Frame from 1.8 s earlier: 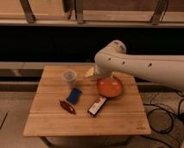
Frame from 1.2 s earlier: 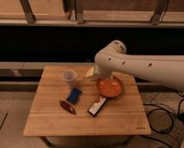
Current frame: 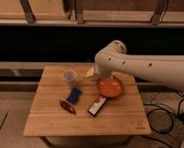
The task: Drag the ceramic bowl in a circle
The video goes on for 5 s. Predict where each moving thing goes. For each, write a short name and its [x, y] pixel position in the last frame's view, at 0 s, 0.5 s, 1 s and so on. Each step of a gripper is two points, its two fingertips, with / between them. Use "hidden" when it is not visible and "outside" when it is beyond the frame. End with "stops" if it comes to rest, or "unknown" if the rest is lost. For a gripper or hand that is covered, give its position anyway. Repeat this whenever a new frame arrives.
orange ceramic bowl: [110, 87] [110, 87] [110, 87] [110, 87] [110, 87] [110, 87] [110, 87] [110, 87] [107, 87] [102, 86] [99, 86]
black and white snack bar: [98, 106] [98, 106] [98, 106] [98, 106] [98, 106] [98, 106] [98, 106] [98, 106] [97, 107] [95, 108] [94, 109]
robot's right gripper: [88, 78]/[109, 79] [90, 77]/[110, 77] [94, 76]/[113, 78] [95, 80]/[112, 82] [91, 84]/[108, 85] [92, 83]/[108, 84] [92, 89]/[108, 90] [90, 90]/[105, 90] [92, 92]/[99, 91] [89, 91]/[90, 90] [85, 91]/[86, 91]

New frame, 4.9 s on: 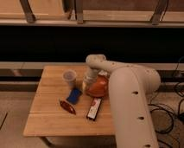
orange ceramic bowl: [98, 86] [102, 86] [107, 85] [111, 84] [104, 86] [110, 90] hidden hidden [108, 86] [112, 92] hidden
robot's right gripper: [85, 91]/[86, 91] [92, 92]/[93, 91] [100, 90]/[101, 89] [96, 86]/[98, 86] [89, 89]/[90, 88] [94, 91]/[96, 91] [103, 87]/[104, 87] [96, 85]/[98, 85] [91, 88]/[92, 88] [96, 93]/[97, 93] [103, 87]/[104, 87]

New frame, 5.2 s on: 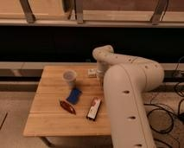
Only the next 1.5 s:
robot's right gripper: [101, 85]/[103, 85] [93, 87]/[94, 87] [92, 88]/[101, 86] [89, 88]/[106, 85]

